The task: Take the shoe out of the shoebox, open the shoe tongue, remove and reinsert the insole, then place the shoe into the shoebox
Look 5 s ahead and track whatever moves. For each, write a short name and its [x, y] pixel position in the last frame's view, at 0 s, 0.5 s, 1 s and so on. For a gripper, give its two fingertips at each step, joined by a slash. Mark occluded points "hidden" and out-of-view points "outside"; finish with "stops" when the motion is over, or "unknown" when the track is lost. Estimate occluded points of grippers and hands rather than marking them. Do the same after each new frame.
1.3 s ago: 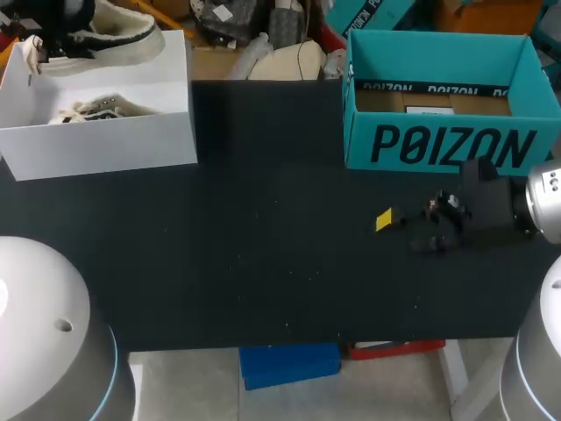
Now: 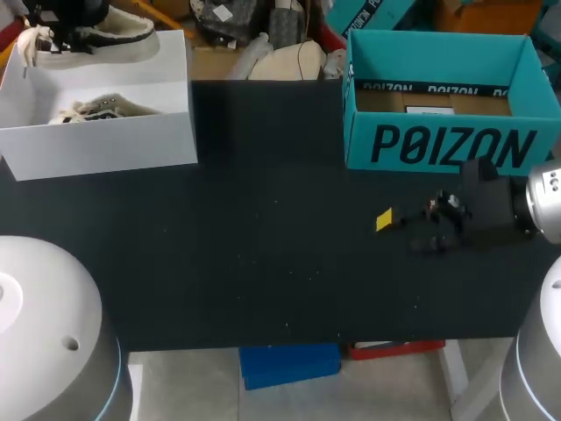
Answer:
black and white sneaker: [89, 37] [86, 43] [86, 50] [101, 61] [113, 73] [117, 83] [120, 89] stops
robot's left gripper: [90, 49]/[90, 51] [88, 50]/[88, 51] [88, 56]/[88, 57] [106, 67]/[106, 68] [118, 81]/[118, 82] [121, 90]/[121, 91] [122, 88]/[121, 97] [120, 63]/[116, 92] [112, 59]/[111, 73] [120, 54]/[128, 79] [138, 88]/[156, 114]

